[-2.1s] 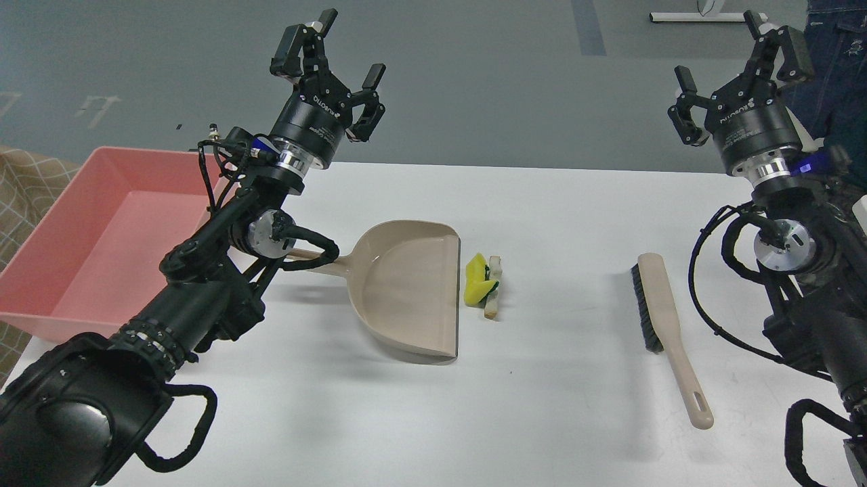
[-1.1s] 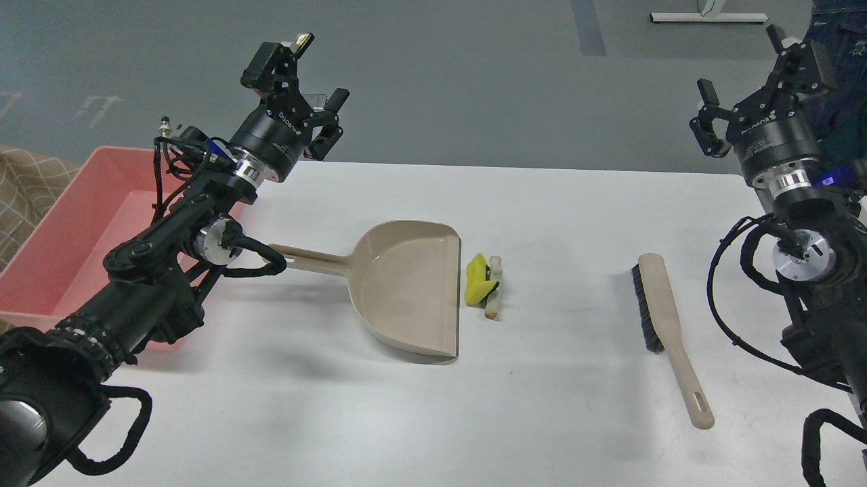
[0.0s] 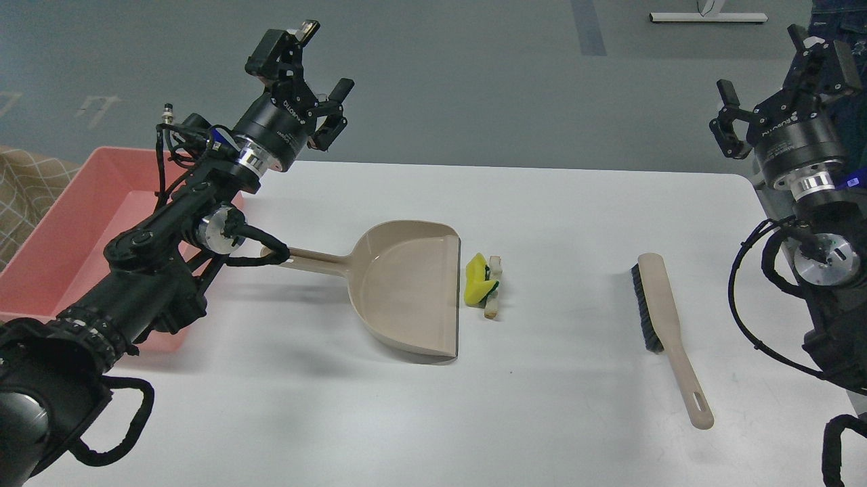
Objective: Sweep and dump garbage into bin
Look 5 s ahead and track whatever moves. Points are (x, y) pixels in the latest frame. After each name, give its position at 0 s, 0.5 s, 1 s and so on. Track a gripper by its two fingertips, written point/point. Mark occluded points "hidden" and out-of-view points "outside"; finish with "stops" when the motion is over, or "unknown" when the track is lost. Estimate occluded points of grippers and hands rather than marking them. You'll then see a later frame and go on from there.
robot's left gripper: (313, 26)/(346, 79) (313, 20)/(347, 74) (309, 5)/(344, 61) (317, 3)/(345, 62) (324, 58)/(339, 112) (336, 177)/(325, 208) (329, 238)/(314, 268) (320, 251)/(304, 284) (311, 248)/(295, 281) stops
robot's right gripper: (795, 28)/(727, 78) (794, 27)/(726, 77) (776, 28)/(711, 79) (774, 29)/(709, 79) (775, 29)/(710, 79) (775, 29)/(710, 79) (774, 33)/(709, 83) stops

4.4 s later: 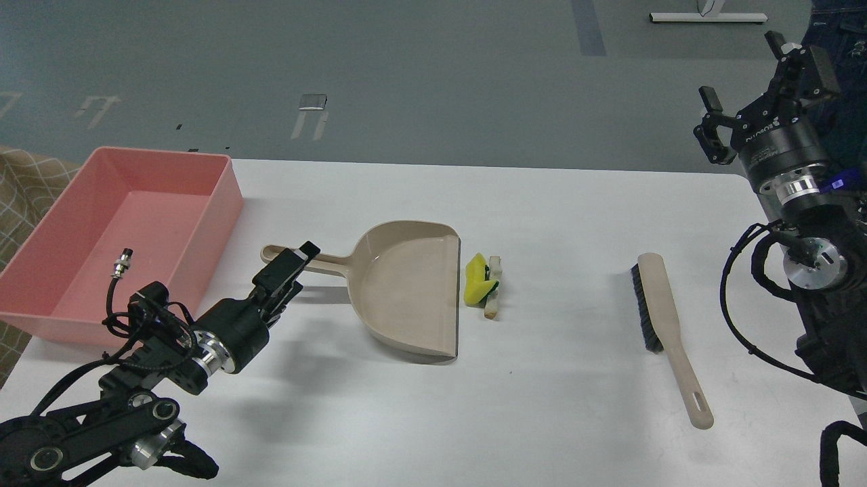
robot's left gripper: (313, 248)/(298, 282) (306, 250)/(291, 284) (302, 246)/(287, 279) (305, 241)/(289, 274) (305, 241)/(295, 262) (301, 252)/(301, 252) (294, 235)/(294, 235) (289, 224)/(289, 224) (298, 220)/(298, 220) stops
robot's right gripper: (773, 34)/(709, 85) (773, 35)/(709, 85) (773, 35)/(709, 85) (772, 36)/(708, 86) (771, 36)/(708, 86) (771, 35)/(708, 86) (736, 70)/(704, 127) (686, 234)/(708, 266) (712, 305)/(745, 331) (702, 348)/(740, 368) (666, 365)/(692, 374)

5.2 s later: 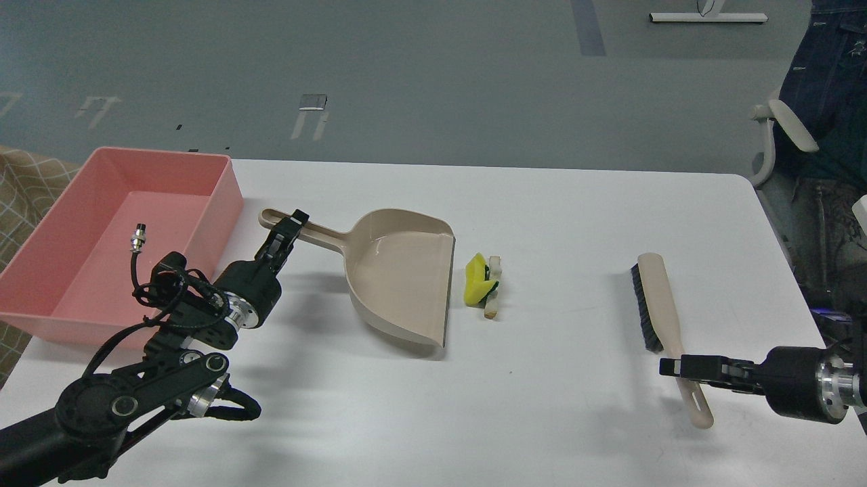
beige dustpan: (385, 272) (385, 272) (385, 272) (385, 273) (387, 274) (393, 275) (397, 275) (392, 267) (387, 260) (340, 204) (204, 142)
beige hand brush: (667, 331) (663, 332) (660, 333) (642, 324) (602, 314) (547, 311) (500, 298) (540, 236) (579, 174) (653, 175) (654, 196)
yellow sponge piece: (478, 280) (478, 280) (478, 280) (478, 280) (478, 280) (473, 279) (418, 276) (401, 268) (384, 261) (336, 213) (198, 153)
triangular bread slice: (493, 287) (493, 287) (493, 287) (493, 287) (493, 287) (489, 287) (445, 282) (438, 274) (432, 265) (388, 209) (249, 143)
robot's left gripper: (300, 219)/(300, 219) (300, 219)/(300, 219) (299, 219)/(299, 219) (299, 220)/(299, 220) (302, 221)/(302, 221) (306, 220)/(306, 220) (314, 226)/(314, 226) (316, 228)/(316, 228) (302, 225)/(302, 225) (240, 179)/(240, 179) (75, 102)/(75, 102)
robot's right gripper: (660, 369)/(685, 376) (662, 376)/(685, 383) (668, 381)/(672, 382) (664, 375)/(664, 375) (609, 361)/(609, 361) (561, 361)/(561, 361) (486, 357)/(486, 357) (453, 338)/(453, 338) (561, 220)/(561, 220) (655, 232)/(655, 232) (647, 251)/(647, 251)

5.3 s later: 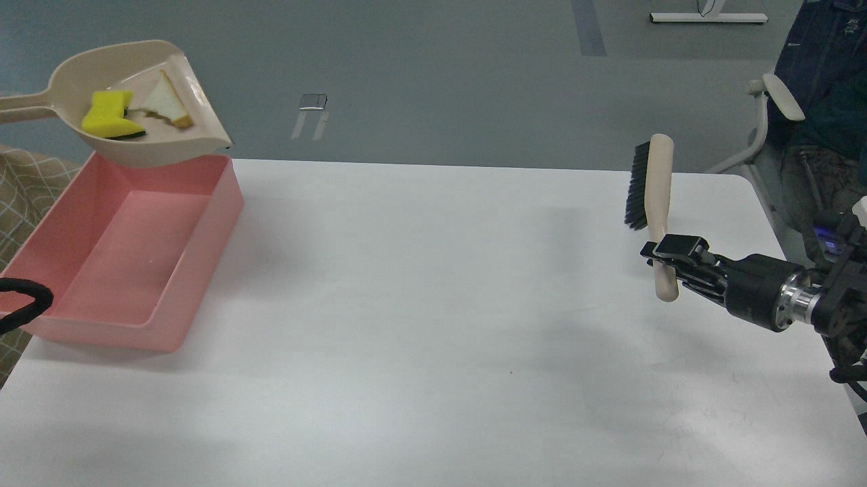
beige dustpan: (118, 103) (38, 99) (57, 157) (29, 163) (49, 92) (219, 78) (336, 129) (372, 213) (377, 244) (382, 263) (382, 270)
beige hand brush: (654, 208) (645, 207) (635, 204) (631, 206) (630, 206) (631, 203) (628, 212) (614, 238) (620, 266) (617, 288) (614, 295)
yellow sponge piece: (111, 115) (21, 110) (67, 174) (66, 219) (151, 272) (164, 280) stops
triangular bread slice: (163, 101) (80, 103) (111, 177) (95, 222) (133, 257) (138, 262) stops
robot's left gripper: outside outside outside outside outside outside (222, 95)/(222, 95) (273, 171)/(273, 171) (289, 205)/(289, 205) (298, 215)/(294, 228) (300, 216)/(289, 250)
robot's right gripper: (645, 253)/(645, 253) (636, 252)/(636, 252) (626, 249)/(626, 249) (620, 249)/(620, 249) (620, 251)/(620, 251) (622, 247)/(622, 247) (621, 257)/(621, 257) (613, 280)/(613, 280) (632, 317)/(632, 317) (616, 332)/(623, 336) (610, 336)/(631, 347)

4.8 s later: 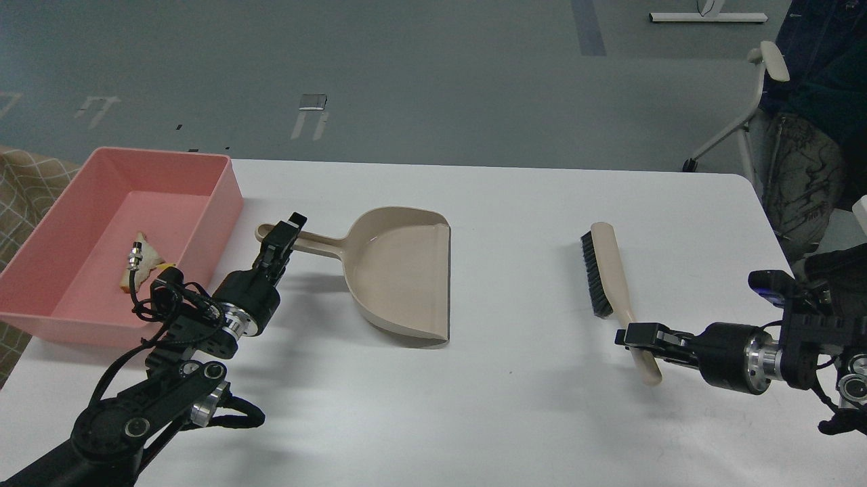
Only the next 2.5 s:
robot's left gripper: (300, 216)/(290, 246) (297, 223)/(287, 257) (289, 254)/(277, 287) (254, 247)/(248, 281) (137, 81)/(170, 133) outside/(131, 14)
robot's right gripper: (613, 338)/(625, 344) (611, 334)/(643, 351) (628, 322)/(663, 340) (699, 266)/(736, 285) (794, 104)/(811, 142) (765, 48)/(765, 96)

